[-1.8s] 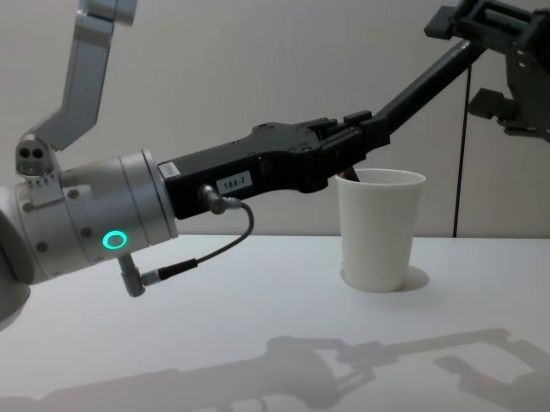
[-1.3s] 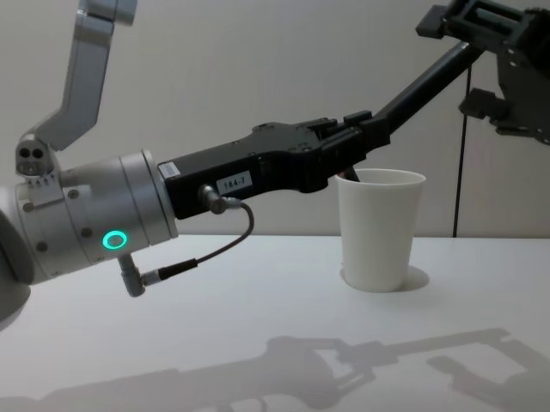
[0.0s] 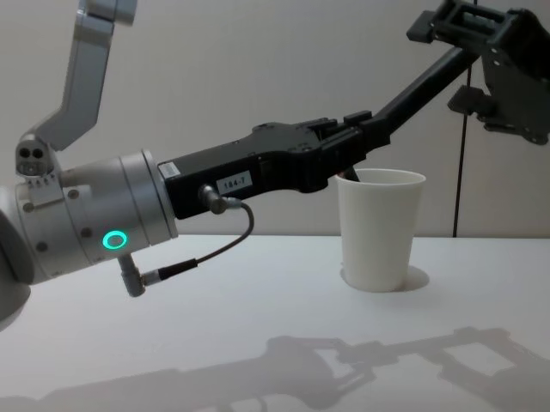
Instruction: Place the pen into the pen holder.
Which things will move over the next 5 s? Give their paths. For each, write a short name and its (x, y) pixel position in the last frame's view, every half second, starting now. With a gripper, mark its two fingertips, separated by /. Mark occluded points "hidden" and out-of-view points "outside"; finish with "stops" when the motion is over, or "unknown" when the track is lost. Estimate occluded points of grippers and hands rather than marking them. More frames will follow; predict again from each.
black marker with red ends: (421, 93) (421, 93) (421, 94) (422, 94) (423, 87) (430, 60) (435, 47) (439, 51) (436, 72) (420, 92) (404, 115)
left gripper: (370, 121)/(385, 130) (370, 121)/(385, 130) (368, 120)/(389, 131) (362, 119)/(401, 134) (352, 118)/(411, 136) stops
right gripper: (415, 27)/(455, 100) (425, 44)/(446, 81) (431, 54)/(441, 70) (431, 55)/(442, 70) (434, 46)/(444, 61) (444, 17)/(455, 29) (448, 3)/(459, 11) (447, 11)/(458, 17) (438, 36)/(449, 39) (417, 65)/(427, 70) (400, 88)/(411, 94)

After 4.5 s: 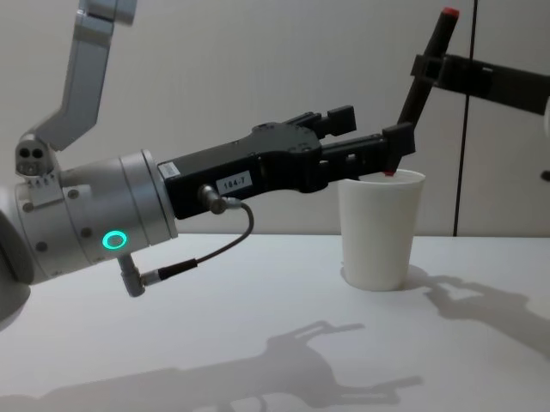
black marker with red ends: (420, 92) (404, 115) (400, 168) (398, 203) (399, 207) stops
left gripper: (352, 118)/(411, 136) (352, 118)/(411, 136) (352, 118)/(411, 136) (352, 118)/(411, 136) (350, 119)/(409, 138) (346, 124)/(406, 143) (324, 139)/(388, 160) (288, 158)/(355, 180) (243, 167)/(313, 191) (197, 169)/(270, 196) (173, 167)/(247, 196)
right gripper: (417, 65)/(427, 70) (400, 88)/(411, 94) (388, 99)/(416, 109) (375, 106)/(423, 119) (377, 97)/(438, 111) (400, 72)/(462, 89) (427, 100)/(490, 119) (455, 157)/(522, 181) (473, 190)/(540, 216) stops

